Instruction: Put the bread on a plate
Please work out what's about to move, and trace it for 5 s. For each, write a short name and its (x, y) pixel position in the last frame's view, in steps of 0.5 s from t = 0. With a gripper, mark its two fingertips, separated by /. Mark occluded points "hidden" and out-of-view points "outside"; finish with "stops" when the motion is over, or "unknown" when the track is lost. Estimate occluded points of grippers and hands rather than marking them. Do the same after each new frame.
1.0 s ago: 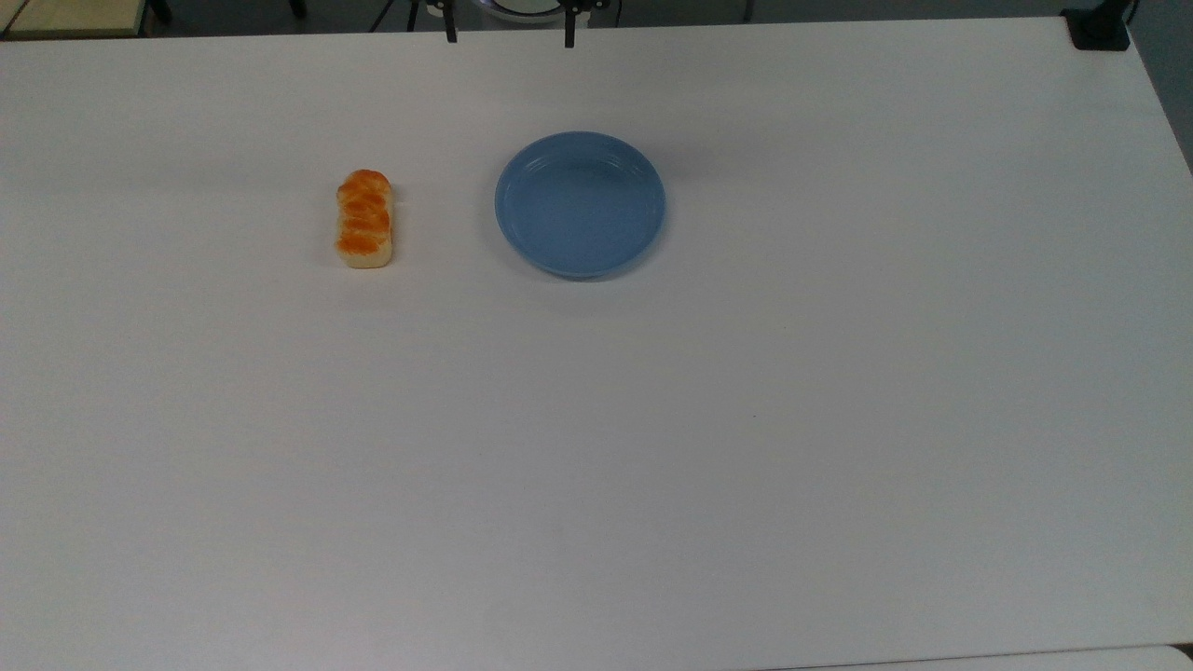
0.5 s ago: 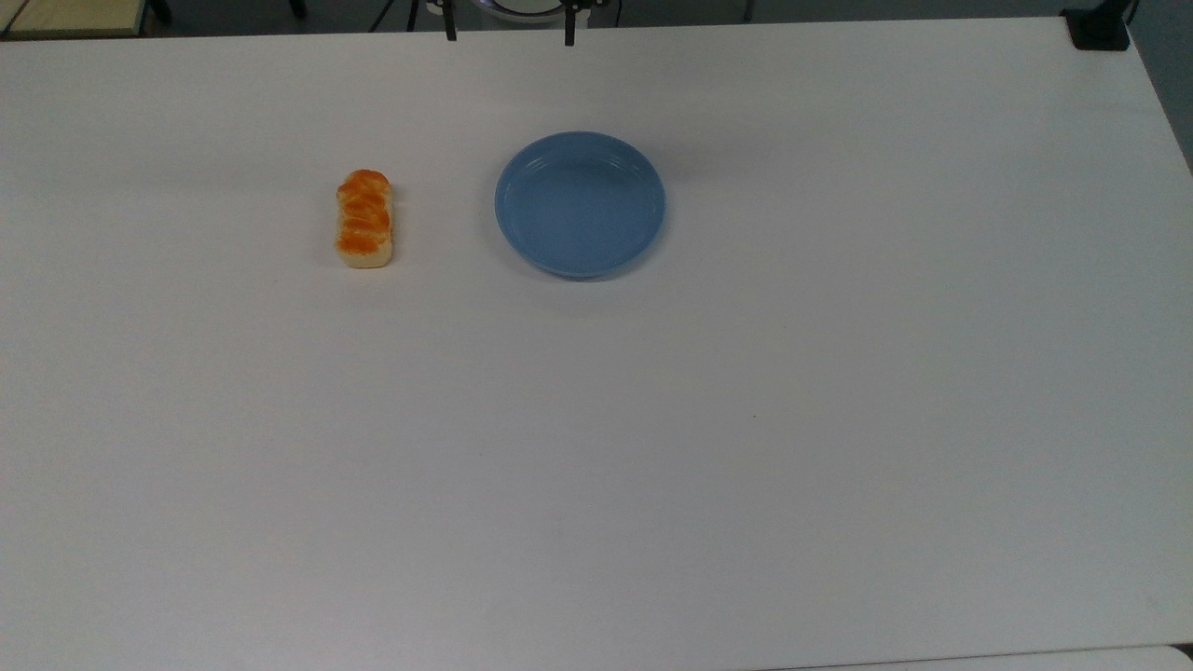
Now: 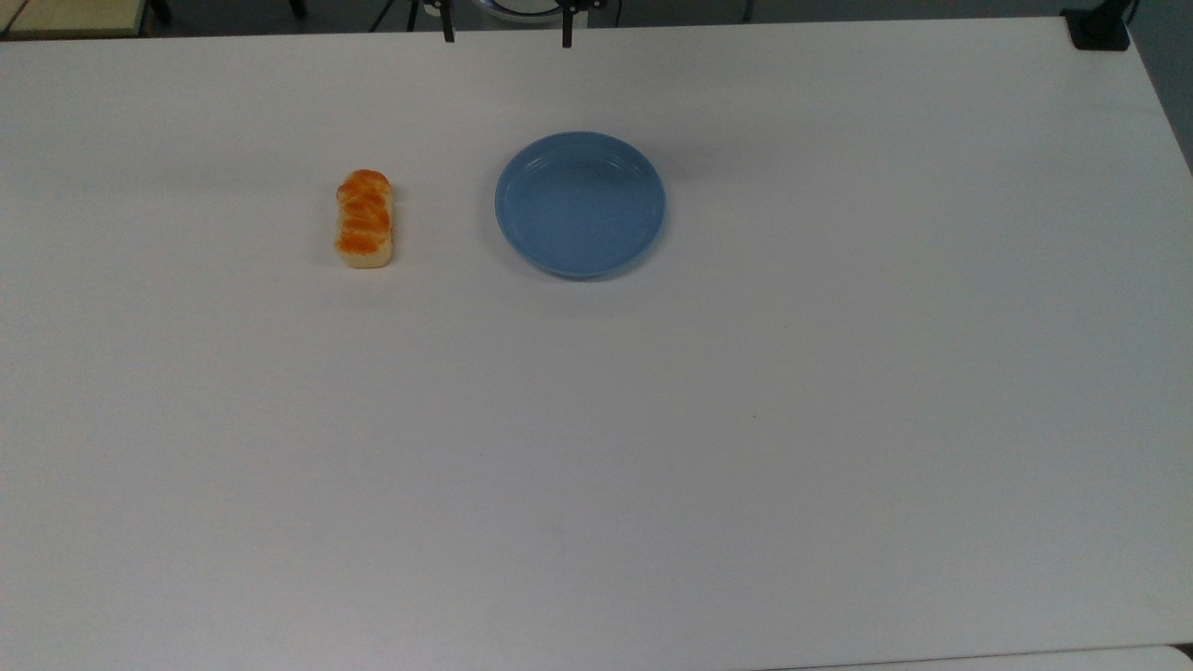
golden bread roll: (365, 218) (365, 218) (365, 218) (365, 218) (362, 220) (392, 220) (521, 194) (570, 203) (575, 212) stops
black two-finger gripper: (449, 41)/(567, 47) (387, 59)/(499, 69) (350, 153)/(444, 166) (308, 206)/(393, 217) (328, 224)/(391, 232) (367, 222)/(418, 229) (495, 203)/(545, 202) (544, 213)/(596, 211) (542, 217)/(607, 219) (529, 183)/(615, 189) (497, 117)/(599, 128)

